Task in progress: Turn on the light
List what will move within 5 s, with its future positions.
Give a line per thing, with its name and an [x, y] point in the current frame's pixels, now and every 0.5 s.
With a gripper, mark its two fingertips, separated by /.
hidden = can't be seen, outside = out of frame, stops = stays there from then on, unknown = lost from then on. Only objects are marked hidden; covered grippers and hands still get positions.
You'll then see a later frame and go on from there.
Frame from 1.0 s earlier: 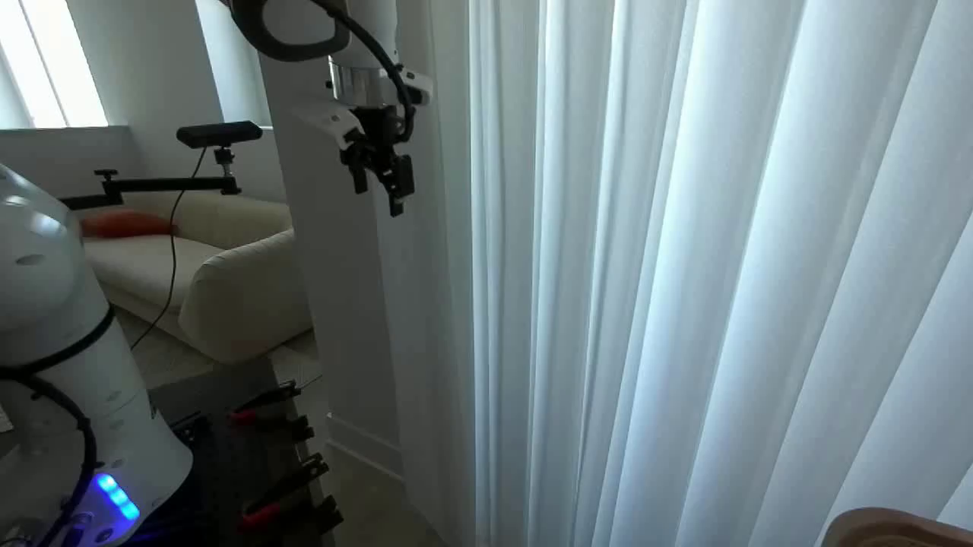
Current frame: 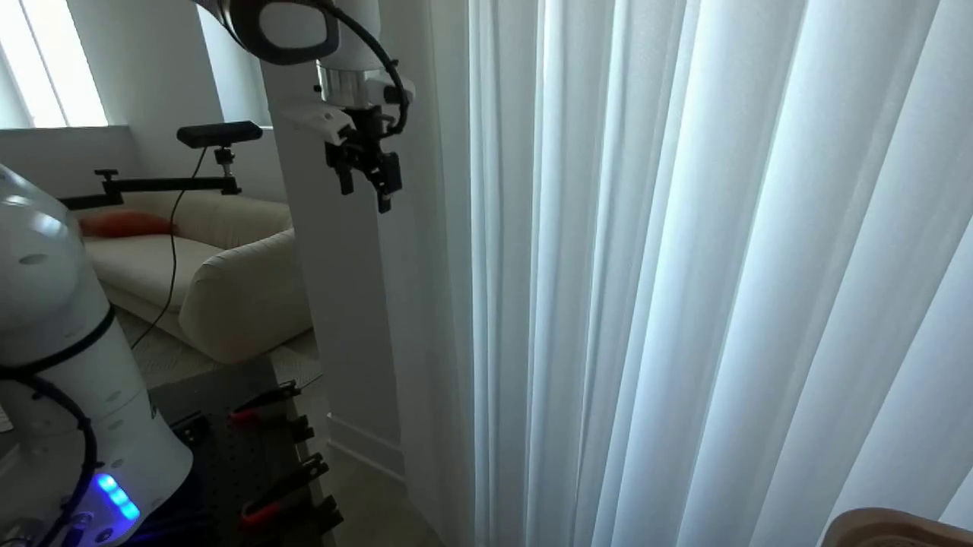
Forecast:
gripper: [386, 211]/[351, 195] [342, 203]/[309, 194] [314, 186]/[283, 186] [313, 150]/[283, 157] [327, 128]/[300, 138] [351, 134]/[335, 141] [360, 146]/[359, 146] [375, 147]/[375, 147] stops

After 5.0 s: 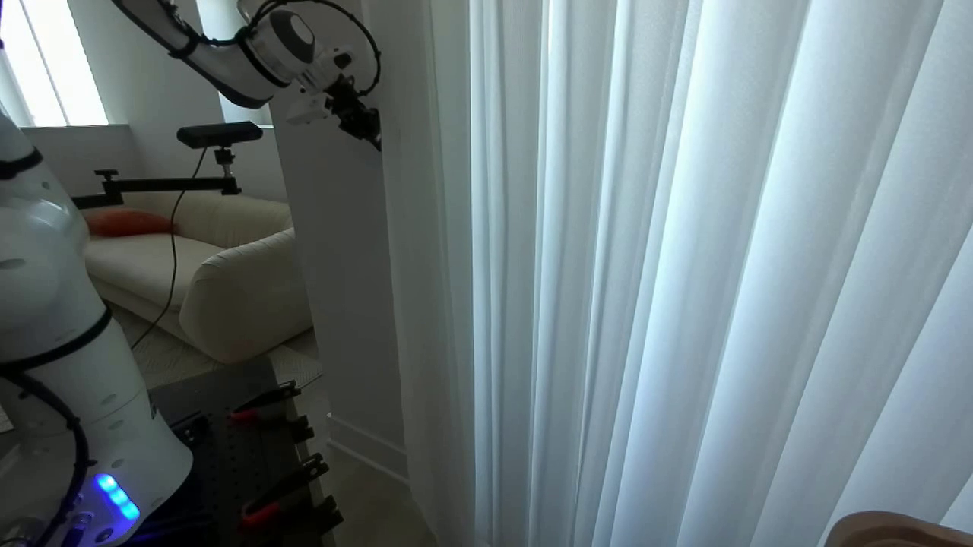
gripper: [383, 148]/[382, 148] [386, 147]/[386, 147] [388, 151]/[388, 151] [388, 151]/[388, 151] [387, 148]/[387, 148] [387, 138]/[386, 138] [385, 137]/[385, 137] [369, 130]/[358, 130] [382, 110]/[357, 112] [375, 108]/[341, 105] [332, 111]/[287, 102]

